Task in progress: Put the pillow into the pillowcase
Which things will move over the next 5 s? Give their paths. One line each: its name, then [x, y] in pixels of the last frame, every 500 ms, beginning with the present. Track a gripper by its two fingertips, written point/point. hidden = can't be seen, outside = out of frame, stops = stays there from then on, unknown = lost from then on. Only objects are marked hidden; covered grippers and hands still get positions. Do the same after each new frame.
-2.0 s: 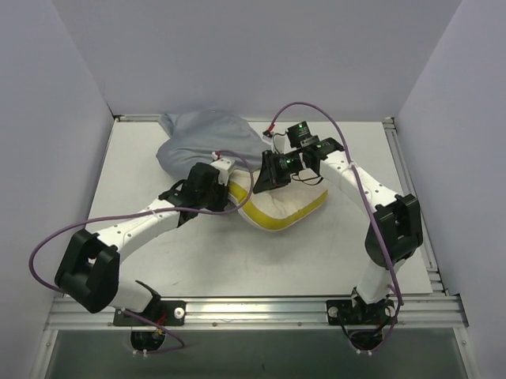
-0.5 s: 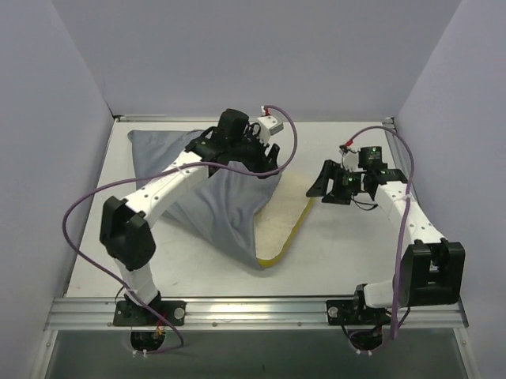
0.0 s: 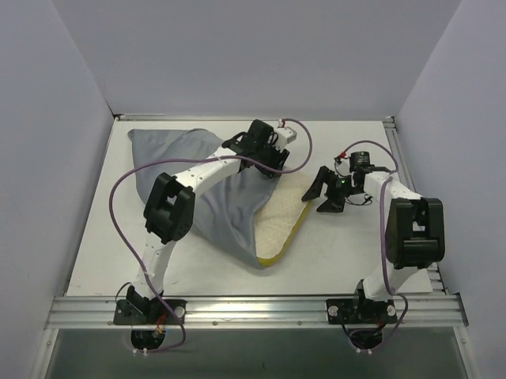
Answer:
white pillow with yellow band: [241, 203] [225, 199] [226, 201] [226, 204] [227, 205] [229, 203] [232, 192] [230, 193] [216, 192] [224, 179] [223, 178]
grey pillowcase: [206, 190] [195, 187] [196, 188] [196, 189] [199, 190] [210, 188] [215, 179] [216, 179] [206, 168] [215, 163] [214, 161]
robot's left gripper: [273, 169]/[281, 176] [291, 171]/[291, 171] [264, 163]/[277, 172] [255, 177]/[269, 187] [260, 178]/[266, 183] [294, 175]/[294, 175] [297, 173]/[304, 178] [230, 202]/[245, 215] [209, 206]/[222, 212] [187, 178]/[204, 188] [175, 220]/[188, 240]
robot's right gripper: [302, 200]/[316, 210] [282, 201]/[284, 203] [286, 207]/[288, 209] [287, 212]/[289, 213] [288, 215]/[290, 216] [285, 208]/[287, 209] [286, 191]/[293, 198] [299, 204]/[311, 202] [260, 230]/[268, 227] [283, 196]/[299, 180] [277, 188]/[287, 177]

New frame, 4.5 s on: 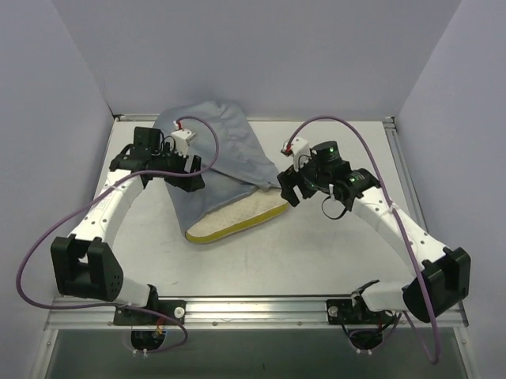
white pillow with yellow band: [225, 179] [223, 178] [222, 177] [221, 174] [222, 170] [221, 171] [223, 171] [226, 171] [232, 165] [244, 150] [256, 137]
grey pillowcase: [215, 163] [214, 161] [213, 160] [215, 157] [219, 154] [219, 155] [221, 155] [227, 155] [234, 148] [244, 138] [254, 133]
robot's left gripper: [187, 176]/[205, 186] [175, 219]/[188, 239] [191, 213]/[201, 238] [195, 197]/[206, 220] [186, 186]/[200, 208] [217, 181]/[226, 205] [197, 176]/[206, 198] [168, 196]/[177, 214] [165, 161]/[165, 161] [152, 53]/[152, 53] [160, 56]/[160, 56]
robot's right gripper: [282, 195]/[299, 180] [277, 190]/[288, 178] [279, 176]/[280, 175] [279, 172]/[280, 171] [280, 182]/[281, 181] [278, 184]/[279, 183] [288, 178]/[289, 177] [288, 187]/[290, 187] [299, 163]/[300, 163] [374, 89]/[376, 88] [373, 76]/[375, 76]

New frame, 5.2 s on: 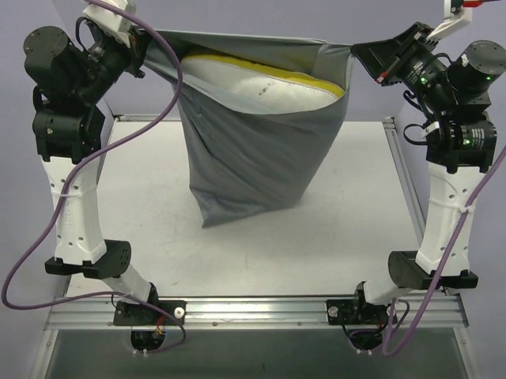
grey pillowcase: [256, 118] [271, 158] [285, 198] [269, 209] [234, 210] [210, 210] [209, 210] [205, 213] [216, 223] stops
robot's left gripper: [145, 27]/[145, 27] [236, 183]/[236, 183] [213, 155]/[226, 170] [207, 227]/[222, 236] [184, 149]/[199, 153] [215, 169]/[234, 179] [203, 164]/[223, 175] [246, 181]/[246, 181] [249, 203]/[249, 203] [233, 182]/[242, 190] [252, 186]/[255, 189]
robot's right gripper: [357, 46]/[359, 46] [364, 134]/[366, 134] [360, 174]/[383, 172] [317, 188]/[330, 183] [278, 226]/[287, 224] [291, 198]/[295, 201] [275, 202]/[280, 206] [259, 194]/[262, 198] [268, 195]/[272, 203] [280, 189]/[288, 193] [277, 203]/[281, 207]

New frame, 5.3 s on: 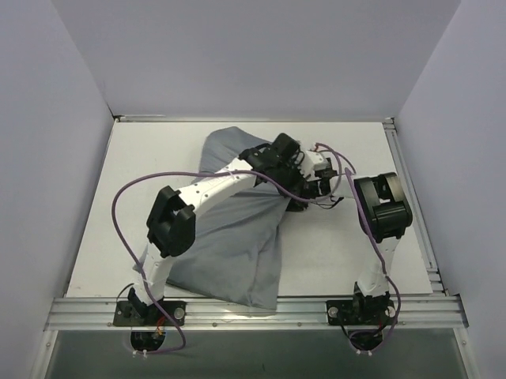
grey pillowcase: [225, 223] [219, 222] [221, 215] [252, 220] [243, 216] [217, 214] [218, 212] [220, 212] [229, 200] [245, 177] [248, 174]
robot's left gripper: [297, 195]/[297, 195] [229, 169]/[246, 183] [222, 202]/[222, 202] [263, 201]/[263, 201] [264, 189]/[264, 189] [231, 159]/[248, 174] [261, 185]/[261, 185] [237, 176]/[249, 191] [233, 232]/[236, 239] [241, 173]/[252, 195] [265, 253]/[256, 270]
robot's right gripper: [274, 204]/[278, 209] [269, 211]/[273, 217] [257, 212]/[262, 218] [254, 200]/[258, 208] [279, 195]/[289, 199] [289, 201]/[301, 211] [256, 194]/[259, 200] [290, 198]/[301, 208] [278, 238]/[289, 241] [289, 243]/[304, 231] [308, 231]/[326, 220]

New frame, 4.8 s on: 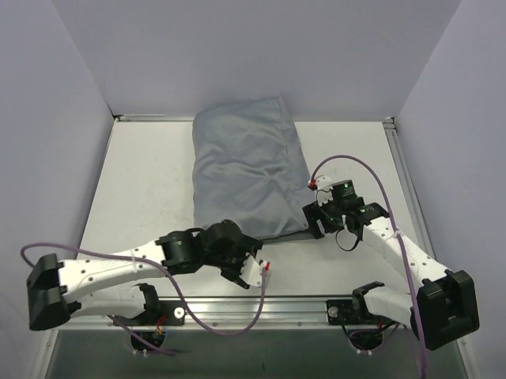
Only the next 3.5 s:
grey pillowcase: [248, 174] [248, 174] [250, 172] [274, 176] [287, 177] [271, 178] [258, 172] [247, 163]
robot's left gripper: [256, 246]/[249, 269] [281, 252]/[278, 257] [284, 213]/[280, 220] [287, 225]/[281, 257] [207, 135]/[224, 149] [219, 150]/[223, 153] [181, 181]/[195, 183] [176, 144]/[196, 149]
robot's right gripper: [310, 230]/[328, 220] [308, 231]/[310, 230] [317, 236]/[318, 235] [365, 211]/[366, 211] [358, 183]/[380, 179] [323, 208]/[338, 210] [324, 158]/[343, 156] [339, 176]/[365, 175]

